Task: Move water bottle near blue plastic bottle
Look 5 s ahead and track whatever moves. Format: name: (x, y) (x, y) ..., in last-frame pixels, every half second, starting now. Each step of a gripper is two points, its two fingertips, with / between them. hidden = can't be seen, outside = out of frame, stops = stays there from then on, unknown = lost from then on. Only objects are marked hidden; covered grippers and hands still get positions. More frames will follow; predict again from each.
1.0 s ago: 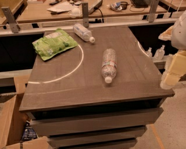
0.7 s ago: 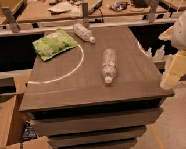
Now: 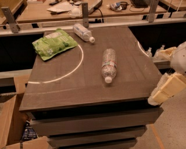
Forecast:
clear water bottle with red-striped label: (109, 65) (109, 65) (109, 65) (109, 65) (109, 65) (109, 65) (109, 65) (109, 65) (105, 63) (101, 58) (100, 52)
robot gripper: (149, 102)/(159, 53) (135, 107)/(151, 61) (125, 107)/(146, 63) (118, 107)/(141, 64) (105, 102)/(132, 64) (95, 96)/(126, 62) (91, 88)/(124, 59) (93, 83)/(122, 60) (95, 76)/(114, 62) (96, 71)/(110, 60) (97, 64)/(108, 55)

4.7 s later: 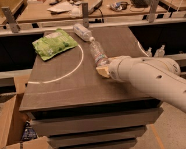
clear water bottle with red-striped label: (100, 56) (100, 50) (98, 43) (98, 37) (100, 31) (98, 31) (94, 34) (95, 35) (95, 36) (93, 37) (93, 38)
robot gripper: (97, 69)/(109, 60) (97, 61)/(108, 52) (96, 54)/(106, 46) (95, 48)/(105, 40) (96, 42)/(107, 34) (94, 41)/(105, 34) (91, 43)/(101, 37) (91, 45)/(101, 38) (91, 45)/(101, 39) (88, 48)/(106, 38) (85, 52)/(110, 38)

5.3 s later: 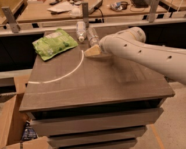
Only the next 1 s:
robot gripper: (85, 53)/(112, 38) (94, 50)/(119, 34) (103, 46)/(127, 31)

